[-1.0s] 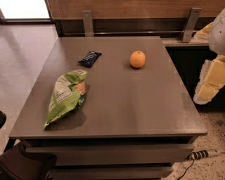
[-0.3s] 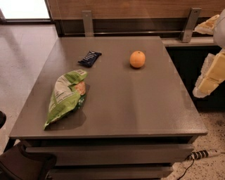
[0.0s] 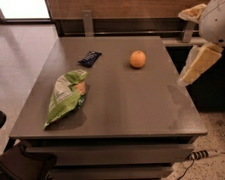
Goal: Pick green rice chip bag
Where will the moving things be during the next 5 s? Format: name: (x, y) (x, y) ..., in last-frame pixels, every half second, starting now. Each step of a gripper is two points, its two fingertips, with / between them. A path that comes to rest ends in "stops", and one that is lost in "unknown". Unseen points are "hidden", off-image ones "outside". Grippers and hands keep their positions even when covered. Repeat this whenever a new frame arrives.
green rice chip bag: (67, 96) (67, 96) (67, 96) (67, 96) (67, 96) (67, 96) (65, 97) (63, 99) (61, 101) (58, 98) (56, 97)
robot gripper: (179, 15)/(181, 84) (139, 11)/(151, 80) (116, 14)/(136, 79) (103, 20)/(127, 80) (90, 26)/(118, 81) (71, 32)/(106, 81) (54, 51)/(93, 95) (45, 74)/(83, 111) (47, 91)/(79, 115) (54, 95)/(67, 108) (57, 97)/(63, 104)

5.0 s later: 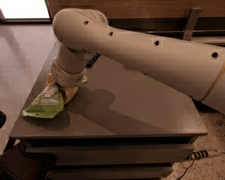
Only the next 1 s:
green rice chip bag: (56, 97) (54, 88) (50, 67)
robot gripper: (57, 97)/(63, 104) (55, 88)/(62, 95) (53, 68)/(60, 76)

